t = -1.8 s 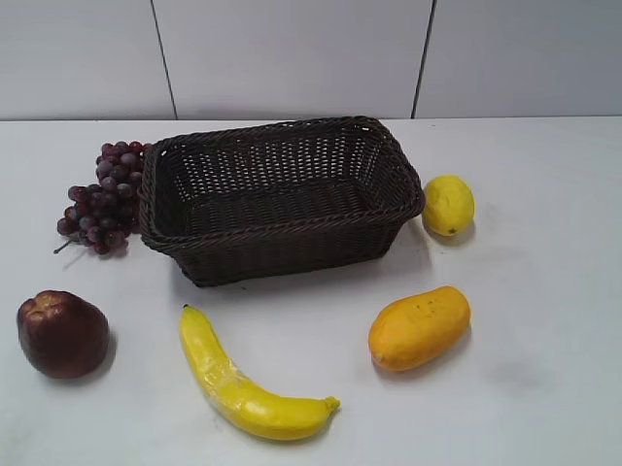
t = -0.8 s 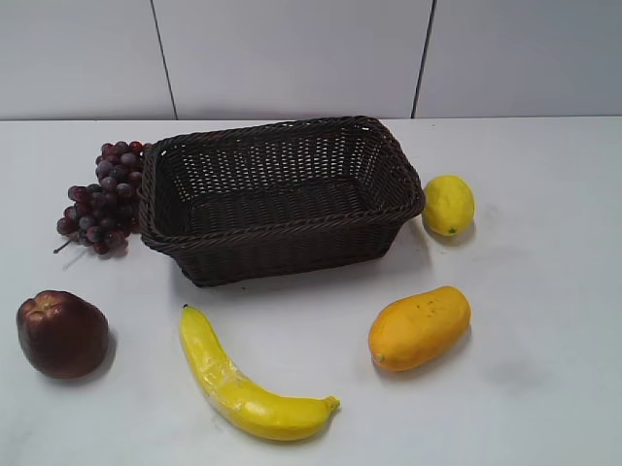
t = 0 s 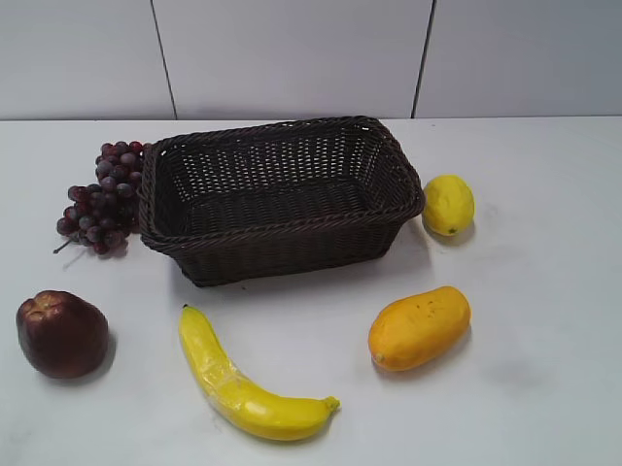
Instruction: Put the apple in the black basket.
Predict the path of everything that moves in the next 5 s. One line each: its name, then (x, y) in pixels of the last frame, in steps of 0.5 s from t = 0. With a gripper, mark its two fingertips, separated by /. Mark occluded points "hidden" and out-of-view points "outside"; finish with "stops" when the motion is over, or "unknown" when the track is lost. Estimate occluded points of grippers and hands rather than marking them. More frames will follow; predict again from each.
dark red apple: (62, 334) (62, 334) (62, 334) (62, 334) (62, 334) (62, 334) (62, 334) (62, 334) (59, 330) (52, 265) (63, 152)
robot's left gripper: outside outside outside outside/(22, 322) (1, 309)/(53, 325) (17, 320)/(68, 333) (22, 322)/(72, 334) (26, 324)/(73, 335) (24, 325)/(71, 336) (19, 246)/(66, 258) (14, 110)/(62, 122)

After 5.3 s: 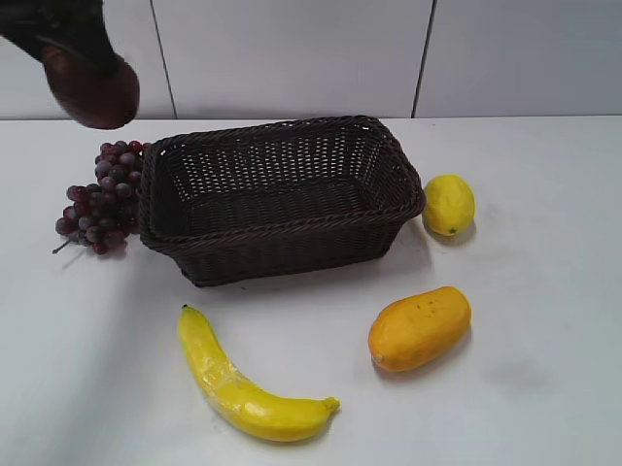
dark red apple: (91, 86) (218, 114) (270, 161) (273, 190) stops
robot's left gripper: (56, 59)/(104, 74) (200, 88)/(241, 108) (255, 138)/(291, 159) (262, 170)/(296, 191) (258, 179)/(299, 204) (251, 151)/(295, 175) (210, 107)/(255, 126) (64, 111)/(117, 120) outside outside outside

